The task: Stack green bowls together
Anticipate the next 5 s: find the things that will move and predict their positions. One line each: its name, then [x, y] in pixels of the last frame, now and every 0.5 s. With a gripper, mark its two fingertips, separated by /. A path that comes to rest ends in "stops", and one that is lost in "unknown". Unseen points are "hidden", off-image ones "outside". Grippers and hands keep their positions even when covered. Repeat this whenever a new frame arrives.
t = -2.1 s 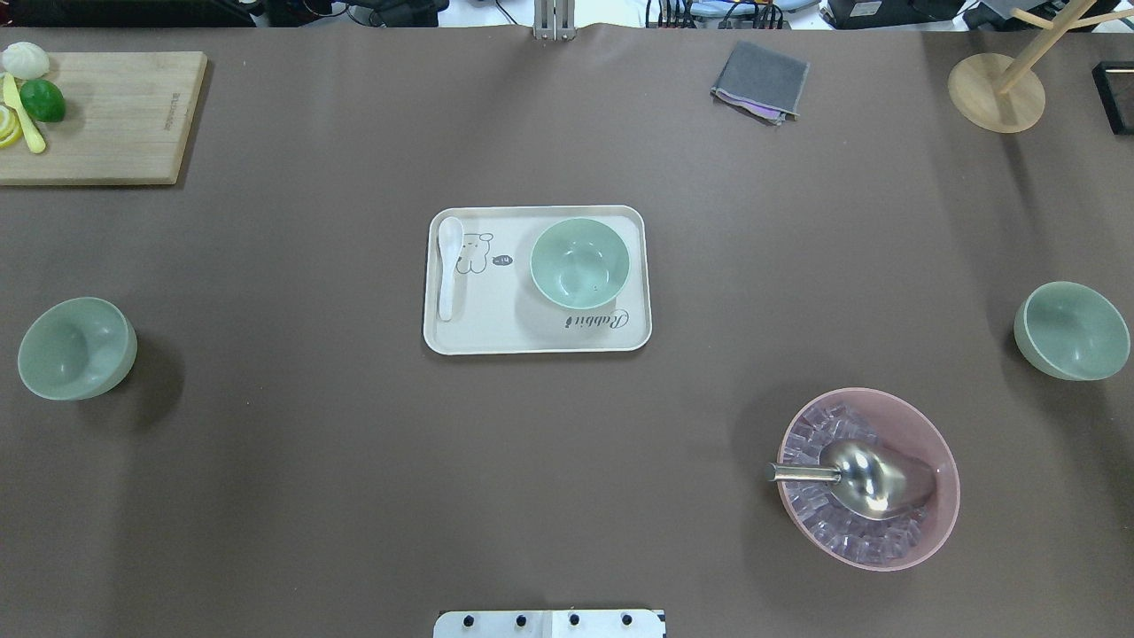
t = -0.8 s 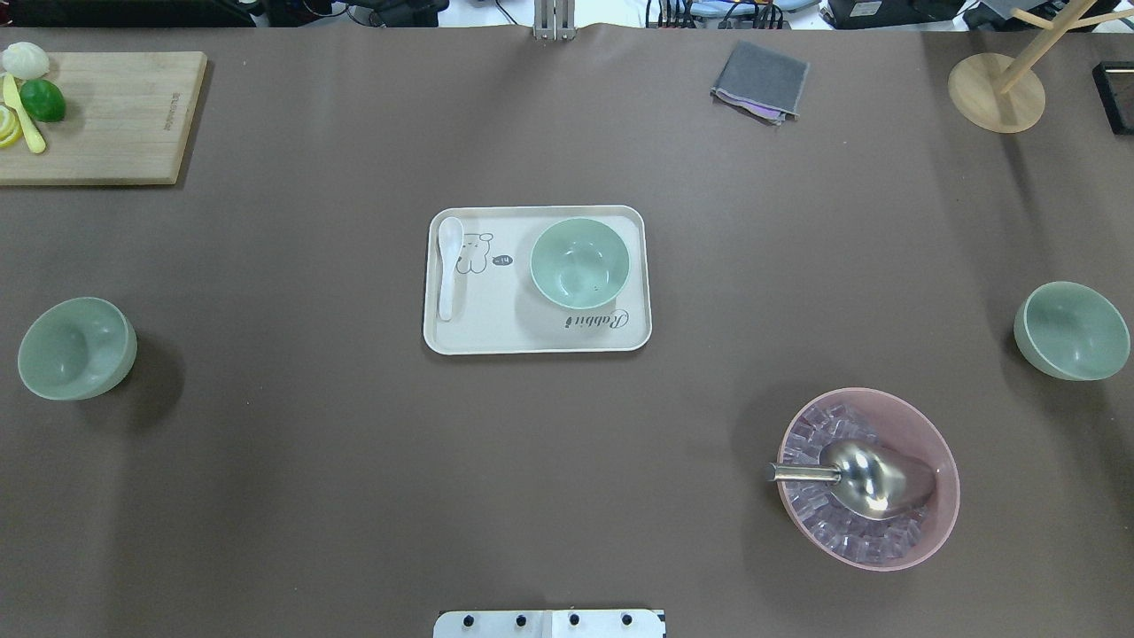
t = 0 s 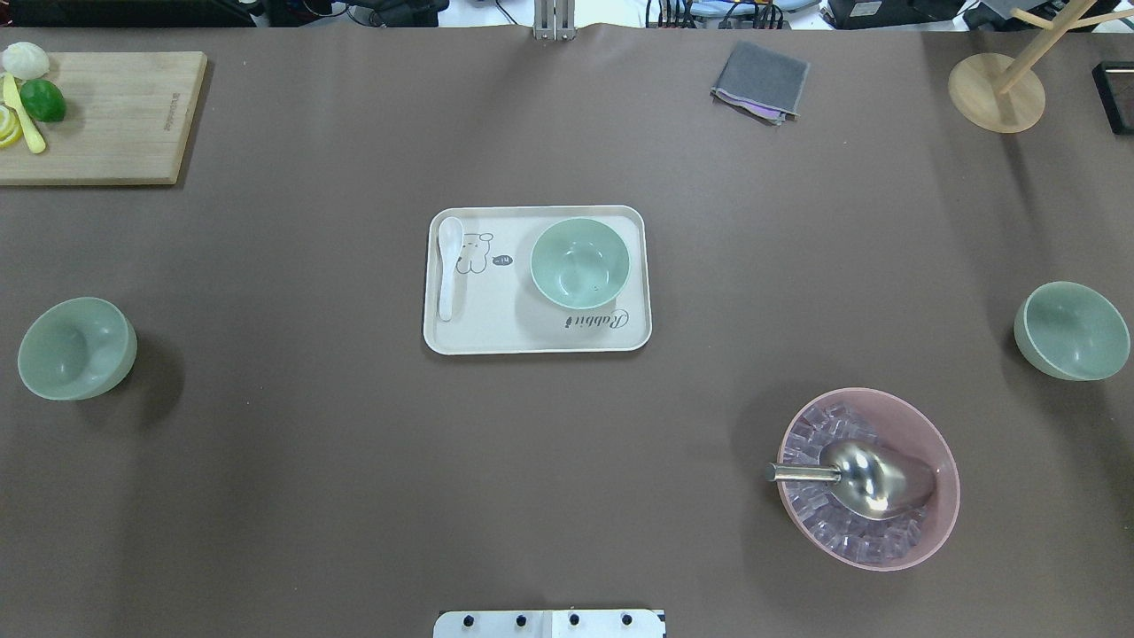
green bowl: [1072, 331] [1072, 331] [1072, 331] [1072, 331] [1070, 332] [1027, 309] [912, 198] [774, 177] [650, 210] [597, 223] [583, 236]
green bowl: [78, 349] [78, 349] [78, 349] [78, 349] [78, 349] [78, 349] [81, 349] [125, 328] [228, 262] [326, 224] [389, 220]
robot's left gripper: outside outside outside outside outside outside/[3, 336] [9, 348]/[63, 353] [81, 332]/[89, 332] [184, 266]/[187, 266] [292, 242]/[294, 241] [333, 241]/[336, 240]
robot's right gripper: outside outside [1102, 273]/outside [1093, 325]/outside [1088, 345]/[1131, 338] [1074, 316]/[1076, 315] [953, 198]/[956, 199] [821, 191]/[824, 192] [693, 230]/[696, 231] [642, 244]/[645, 246] [627, 254]/[631, 256]

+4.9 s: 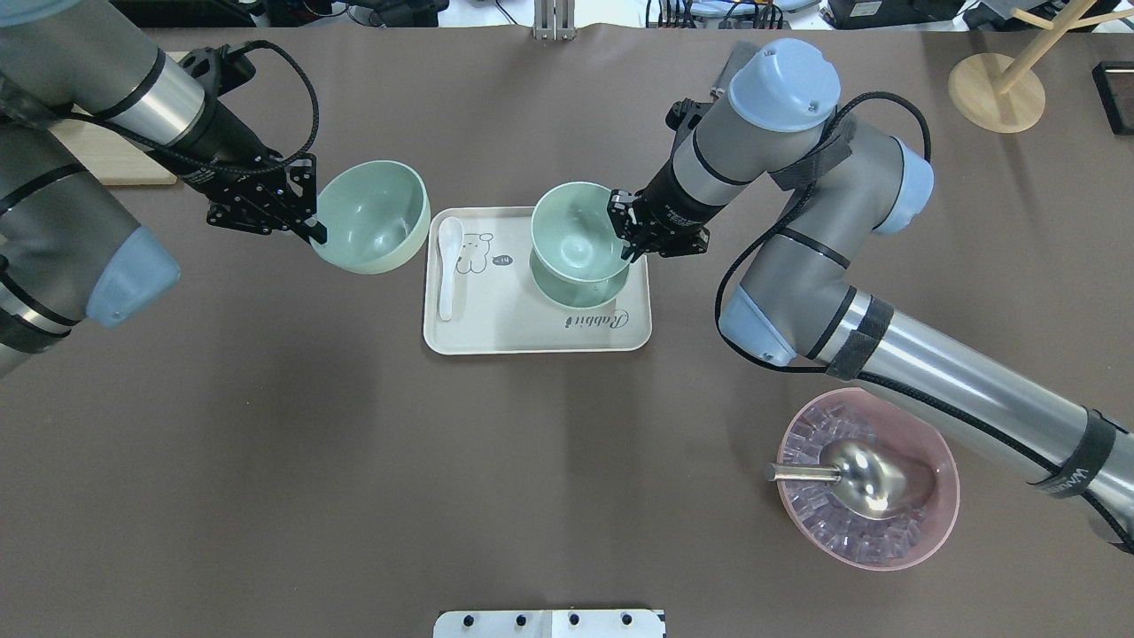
green bowl: [583, 232] [583, 248] [583, 259] stops
green bowl: [370, 216] [456, 233] [535, 250] [588, 263] [586, 260] stops
robot's left gripper: [324, 240]/[326, 238] [397, 255]/[400, 254] [488, 274]/[491, 273] [543, 280]/[546, 280] [549, 272]/[551, 271] [542, 260]/[544, 259] [532, 254]/[549, 249] [459, 242]/[521, 221] [220, 253]/[280, 250] outside outside
robot's right gripper: [629, 253]/[632, 254] [628, 226]/[664, 242] [743, 169]/[801, 197] [838, 165]/[894, 186] [863, 166]/[919, 184] [864, 166]/[920, 184] [865, 167]/[921, 185] [890, 159]/[946, 177] [1022, 175]/[1078, 183] [1129, 191]/outside outside

